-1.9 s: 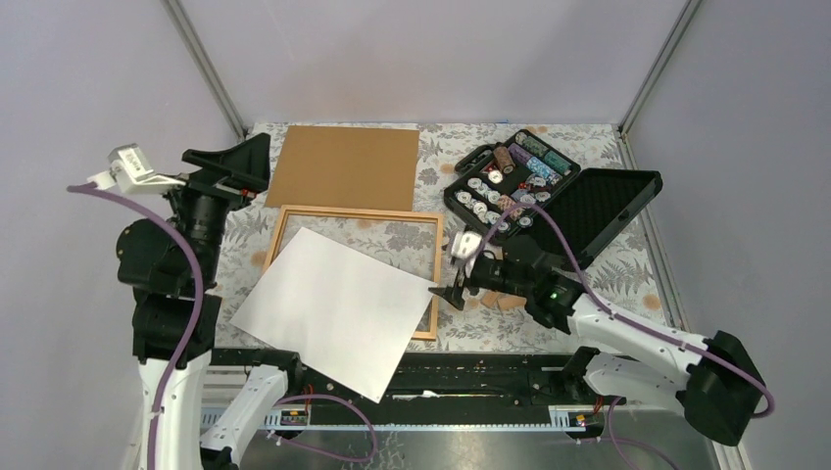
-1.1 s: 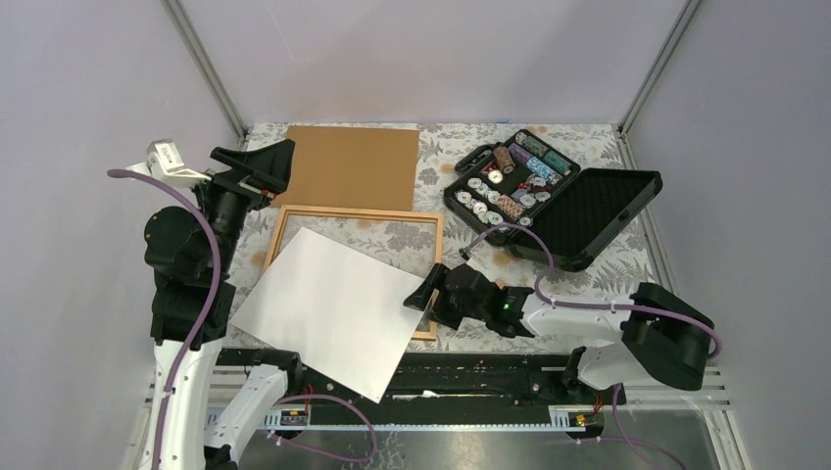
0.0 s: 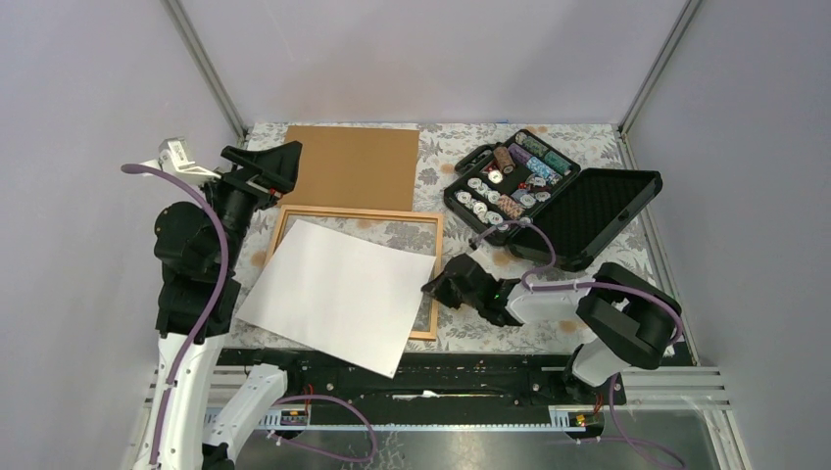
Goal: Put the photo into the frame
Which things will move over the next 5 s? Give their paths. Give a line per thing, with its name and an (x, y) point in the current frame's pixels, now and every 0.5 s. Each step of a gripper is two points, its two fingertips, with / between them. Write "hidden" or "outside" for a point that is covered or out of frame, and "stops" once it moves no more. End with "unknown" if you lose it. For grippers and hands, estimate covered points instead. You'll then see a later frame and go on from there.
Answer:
white photo sheet: (341, 291) (349, 278) (349, 274) stops
robot's left gripper: (273, 157)/(298, 139) (282, 156)/(307, 138) (285, 156)/(310, 138) (285, 157)/(310, 138) (285, 158)/(310, 139) (284, 158)/(309, 140) (284, 158)/(309, 140) (284, 162)/(308, 144) (323, 169)/(348, 147) (317, 171)/(335, 144) (304, 181)/(317, 154)
robot's right gripper: (424, 287)/(424, 287) (429, 264)/(429, 264) (430, 250)/(430, 250) (421, 249)/(421, 249) (428, 247)/(428, 247) (431, 240)/(431, 240) (423, 244)/(429, 244) (443, 222)/(475, 219) (413, 166)/(444, 170) (408, 172)/(436, 179) (398, 172)/(424, 179)

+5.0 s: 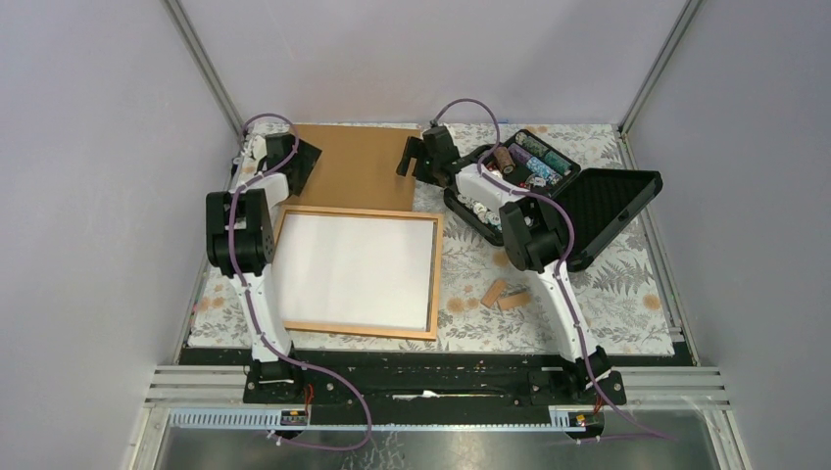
robot's left gripper: (304, 180)/(317, 153) (307, 182)/(317, 154) (320, 179)/(328, 151) (355, 184)/(364, 157) (340, 182)/(354, 156) (260, 162)/(283, 139) (233, 177)/(262, 162) (244, 192)/(271, 177) (257, 190)/(280, 171) (260, 192)/(280, 171) (270, 193)/(287, 171)
robot's right gripper: (398, 172)/(424, 179) (383, 171)/(407, 181) (372, 166)/(389, 179) (369, 144)/(379, 159) (389, 162)/(408, 175) (382, 191)/(406, 199) (380, 195)/(404, 202) (382, 194)/(405, 202) (378, 188)/(402, 197) (378, 182)/(402, 192) (385, 157)/(407, 170)

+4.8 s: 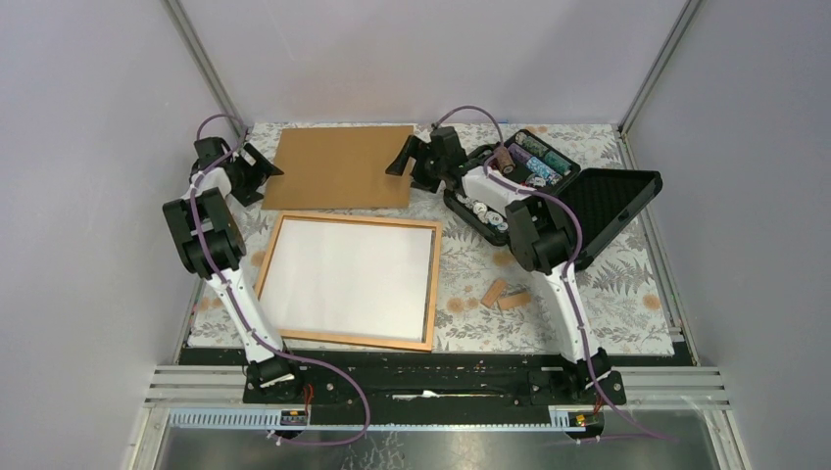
brown backing board: (341, 168) (353, 149) (385, 138) (393, 137) (396, 139) (413, 130) (410, 156) (415, 213) (415, 253) (412, 246) (414, 219)
robot's left gripper: (267, 194)/(284, 172) (288, 194)/(306, 173) (337, 203)/(352, 181) (340, 204)/(352, 181) (339, 204)/(352, 182) (304, 158)/(328, 141) (293, 149)/(319, 133) (298, 161)/(314, 137) (335, 207)/(341, 181) (328, 187)/(344, 176) (332, 213)/(342, 188)
robot's right gripper: (385, 172)/(408, 184) (392, 135)/(410, 150) (387, 147)/(402, 164) (392, 142)/(413, 154) (409, 152)/(409, 152) (426, 147)/(426, 147) (442, 174)/(442, 174) (473, 204)/(473, 204) (471, 260)/(471, 260) (461, 254)/(461, 254) (456, 220)/(456, 220)

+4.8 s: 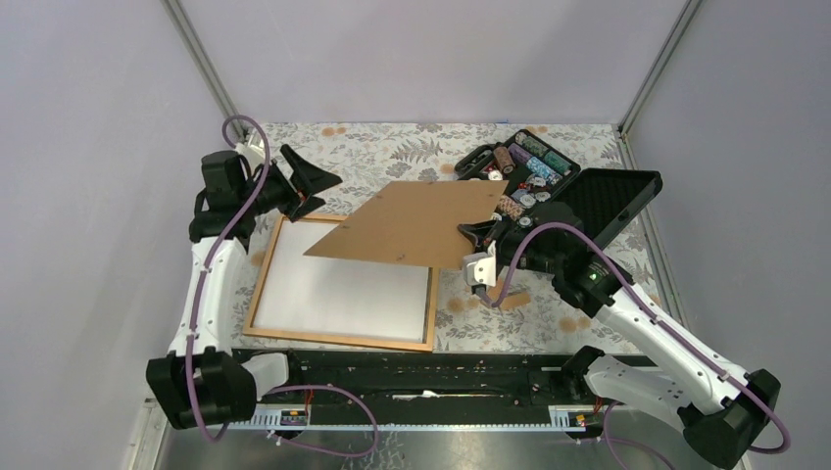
brown backing board: (415, 223) (412, 211) (409, 198) (403, 183) (384, 152) (367, 131) (356, 128) (346, 125) (345, 127) (356, 180) (366, 242)
robot's left gripper: (326, 199)/(340, 178) (345, 219)/(348, 191) (350, 201)/(349, 191) (343, 178)/(343, 178) (317, 152)/(317, 152) (306, 146)/(306, 146) (294, 151)/(294, 151) (290, 158)/(290, 158) (298, 171)/(292, 165) (265, 181)/(283, 159) (301, 187)/(326, 175)
robot's right gripper: (457, 228)/(457, 228) (454, 213)/(454, 213) (452, 214)/(452, 214) (454, 233)/(461, 196) (452, 276)/(464, 237) (417, 240)/(432, 236) (388, 205)/(395, 208) (403, 184)/(406, 186) (404, 178)/(404, 178) (456, 168)/(456, 168) (445, 214)/(445, 214)

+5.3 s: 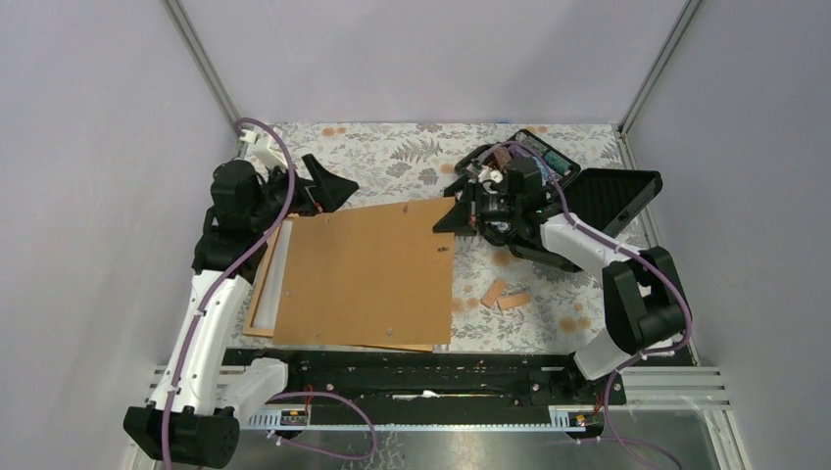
brown backing board: (367, 273) (356, 279) (351, 268) (344, 267) (343, 275) (343, 278) (343, 278) (342, 278) stops
robot's left gripper: (331, 186)/(357, 183) (345, 195)/(373, 198) (353, 201)/(382, 207) (354, 204)/(383, 211) (349, 205)/(378, 210) (330, 200)/(360, 201) (327, 202)/(357, 200) (322, 206)/(352, 201) (314, 207)/(345, 200) (348, 223)/(378, 216) (361, 253)/(387, 241)
robot's right gripper: (433, 230)/(433, 230) (420, 237)/(420, 237) (413, 225)/(413, 225) (405, 227)/(405, 227) (404, 239)/(416, 248) (421, 239)/(449, 245) (434, 271)/(443, 272) (428, 275)/(438, 276) (415, 269)/(426, 270) (422, 255)/(429, 256) (428, 245)/(458, 246)

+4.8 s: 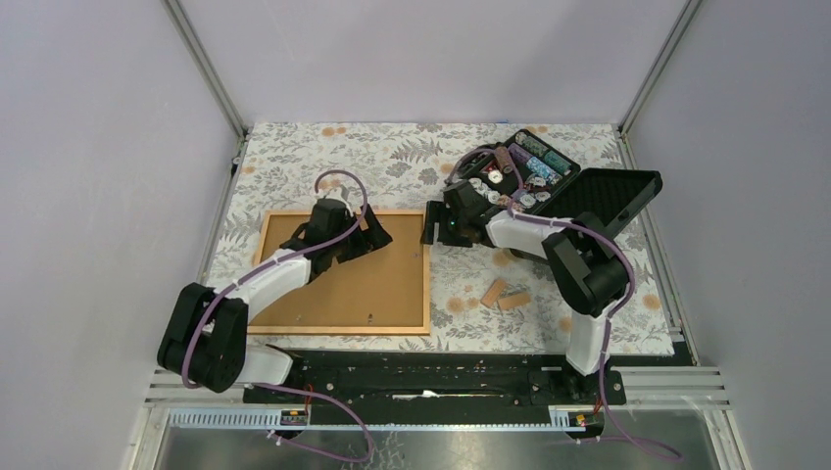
robot's left gripper: (364, 249)/(391, 238) (349, 249)/(373, 238) stops
robot's right gripper: (422, 241)/(448, 243) (419, 251)/(449, 259) (408, 247)/(436, 262) (412, 257)/(434, 268) (424, 264)/(430, 266) (418, 259)/(443, 262) (413, 254)/(436, 257) (419, 256)/(429, 257) (423, 257)/(431, 255) (425, 254)/(437, 250) (431, 257)/(434, 256)

